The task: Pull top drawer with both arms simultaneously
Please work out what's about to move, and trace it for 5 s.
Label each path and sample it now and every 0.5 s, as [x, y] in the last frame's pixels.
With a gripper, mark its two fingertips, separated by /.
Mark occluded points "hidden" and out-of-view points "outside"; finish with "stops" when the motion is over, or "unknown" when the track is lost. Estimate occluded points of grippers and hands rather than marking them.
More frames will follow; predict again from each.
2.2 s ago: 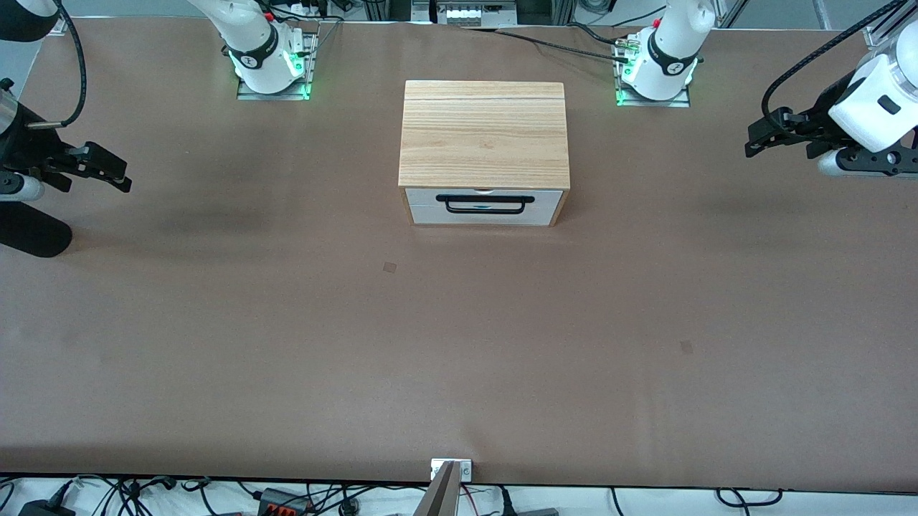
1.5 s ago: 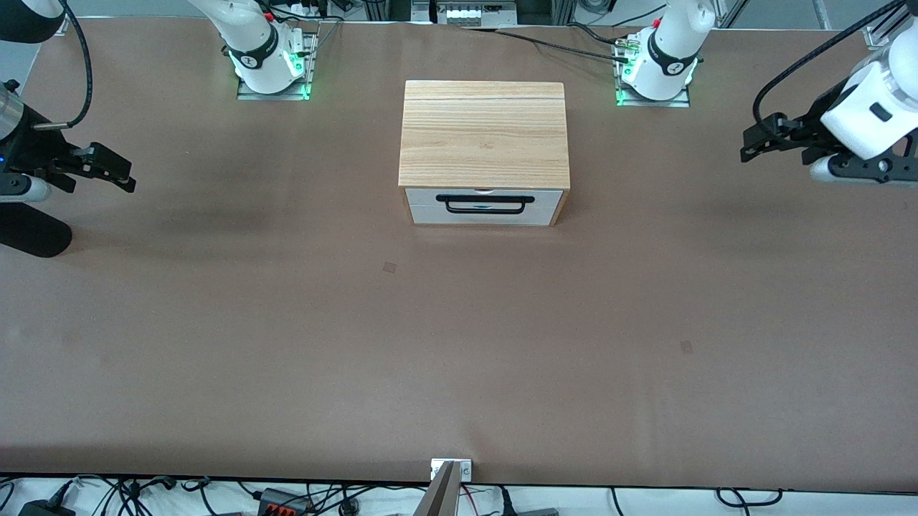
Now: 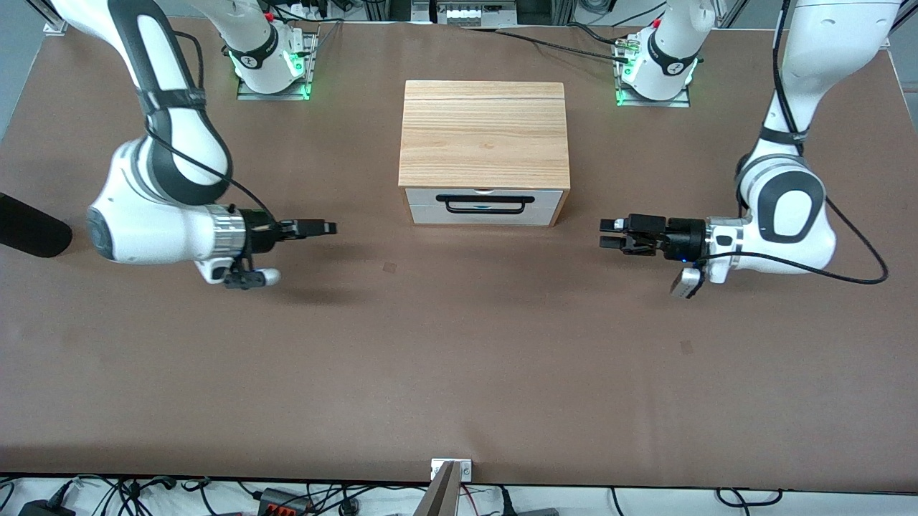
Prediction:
white-fronted wooden drawer with black handle: [485, 201] [485, 201] [485, 201] [485, 201] [485, 201] [485, 201] [485, 201] [485, 203] [485, 208] [488, 221] [489, 229]
robot's left gripper: [599, 225]/[598, 241] [575, 222]/[568, 240] [541, 219]/[532, 236] [533, 209]/[524, 224] [518, 210]/[512, 220] [513, 208]/[509, 216] [511, 210]/[509, 215] [511, 212]/[509, 216] [513, 223]/[511, 227] [519, 246]/[517, 250] [520, 265]/[519, 269]
robot's right gripper: [303, 233]/[332, 229] [376, 243]/[395, 230] [430, 238]/[440, 219] [453, 220]/[453, 200] [461, 214]/[460, 201] [465, 207]/[464, 203] [465, 207]/[465, 203] [465, 208]/[465, 204] [466, 218]/[466, 214] [472, 243]/[472, 240] [472, 261]/[472, 258]

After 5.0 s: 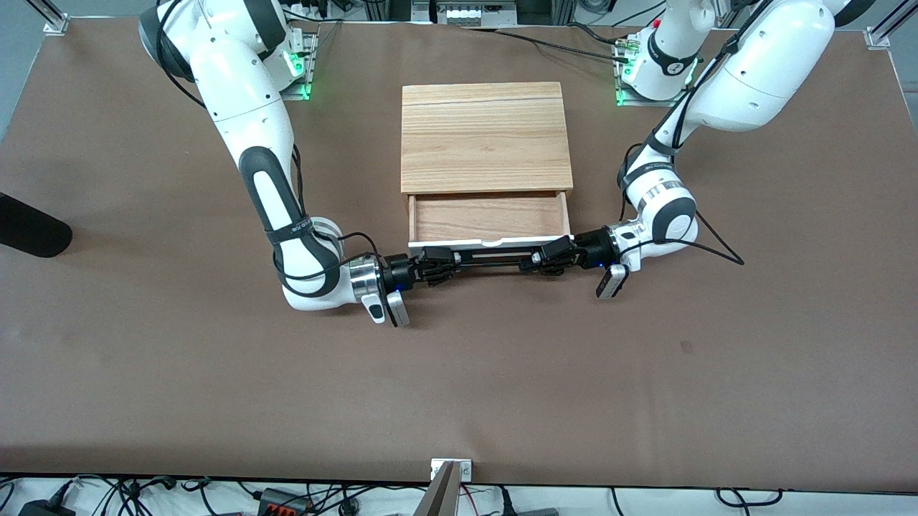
robot's left gripper: [520, 265]/[519, 269] [520, 270]/[519, 274] [519, 270]/[518, 279] [524, 274]/[523, 292] [556, 282]/[564, 301] [654, 254]/[674, 280] [775, 200]/[826, 218] [789, 203]/[850, 204] [768, 187]/[826, 184] [765, 185]/[823, 182] [759, 183]/[818, 181]
robot's right gripper: [472, 261]/[472, 257] [472, 267]/[472, 263] [467, 281]/[467, 274] [459, 288]/[461, 271] [438, 301]/[447, 284] [377, 293]/[398, 273] [287, 258]/[322, 244] [201, 248]/[247, 237] [154, 245]/[203, 237] [49, 253]/[107, 249] [49, 226]/[105, 228]

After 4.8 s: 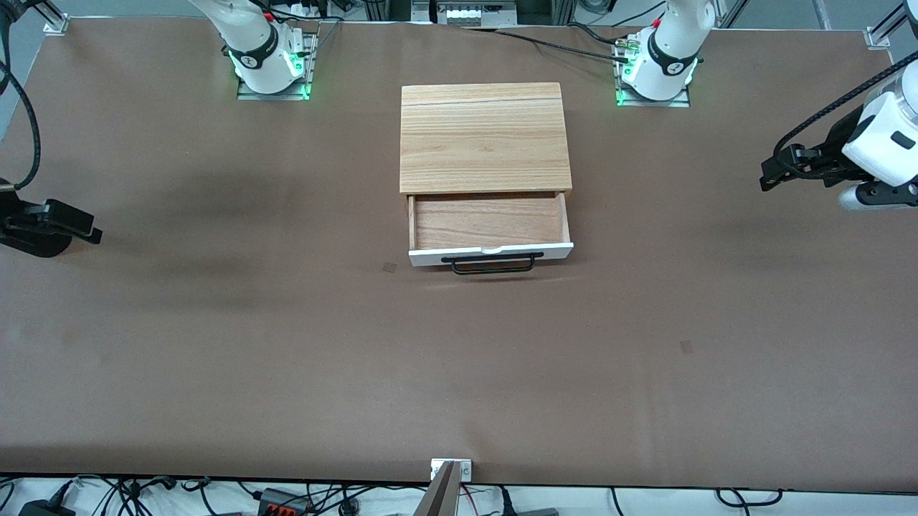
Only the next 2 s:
robot's right gripper: [40, 238]/[97, 238] [66, 199]/[120, 200] [77, 188]/[130, 189] [76, 185]/[129, 186] [71, 182]/[126, 183]

